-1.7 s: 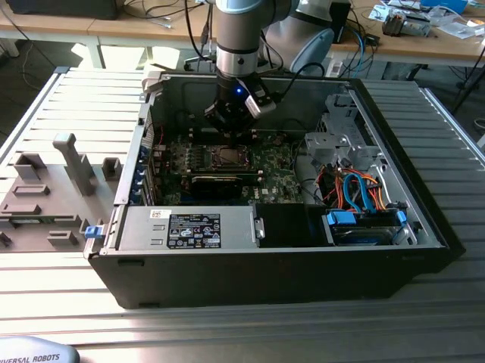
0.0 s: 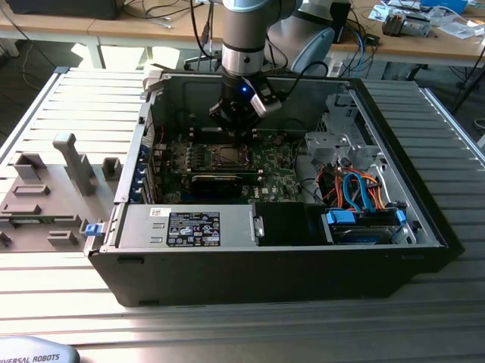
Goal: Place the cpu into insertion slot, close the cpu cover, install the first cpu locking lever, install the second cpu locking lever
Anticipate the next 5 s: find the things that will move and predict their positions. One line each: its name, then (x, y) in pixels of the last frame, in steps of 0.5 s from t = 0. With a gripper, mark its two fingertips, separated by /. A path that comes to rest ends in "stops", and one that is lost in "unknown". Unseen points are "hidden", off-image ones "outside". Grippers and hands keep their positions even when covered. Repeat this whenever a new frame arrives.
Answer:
gripper: (237, 144)/(236, 144) (233, 144)/(233, 144) (229, 142)/(229, 142) (229, 142)/(229, 142) (229, 141)/(228, 141) (228, 137)/(228, 137) (229, 133)/(228, 133) (229, 130)/(229, 130) (229, 126)/(229, 126) (223, 131)/(223, 131) (223, 136)/(223, 136)

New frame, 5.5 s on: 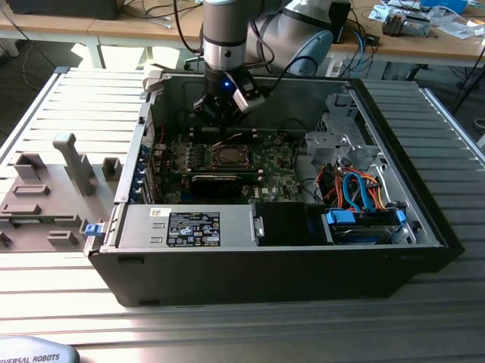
gripper: (223, 140)/(222, 140) (223, 142)/(222, 142) (223, 144)/(223, 144) (225, 145)/(224, 145) (226, 145)/(226, 145) (228, 145)/(228, 145) (230, 145)/(230, 145) (232, 145)/(232, 145) (234, 145)/(233, 145) stops

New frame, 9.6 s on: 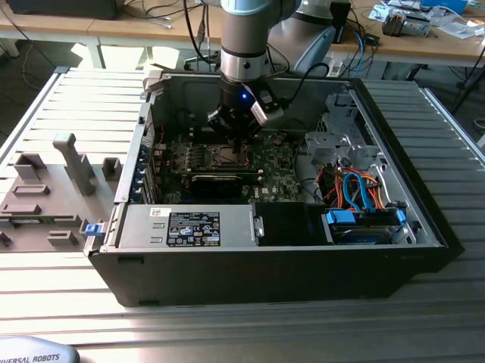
gripper: (237, 152)/(237, 152) (238, 146)/(237, 146) (238, 143)/(238, 143) (238, 142)/(238, 142) (238, 143)/(238, 143) (238, 144)/(238, 144) stops

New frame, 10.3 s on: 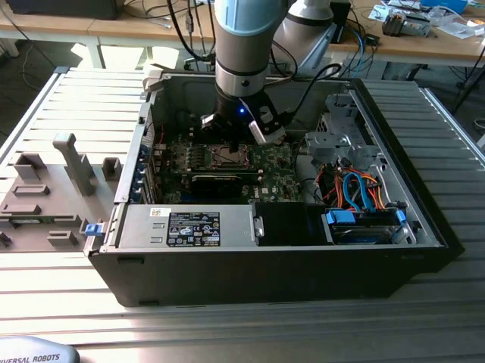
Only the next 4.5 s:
gripper: (234, 151)/(234, 151) (231, 155)/(231, 155) (225, 161)/(225, 161) (218, 163)/(218, 163) (213, 167)/(212, 167) (211, 168)/(211, 168) stops

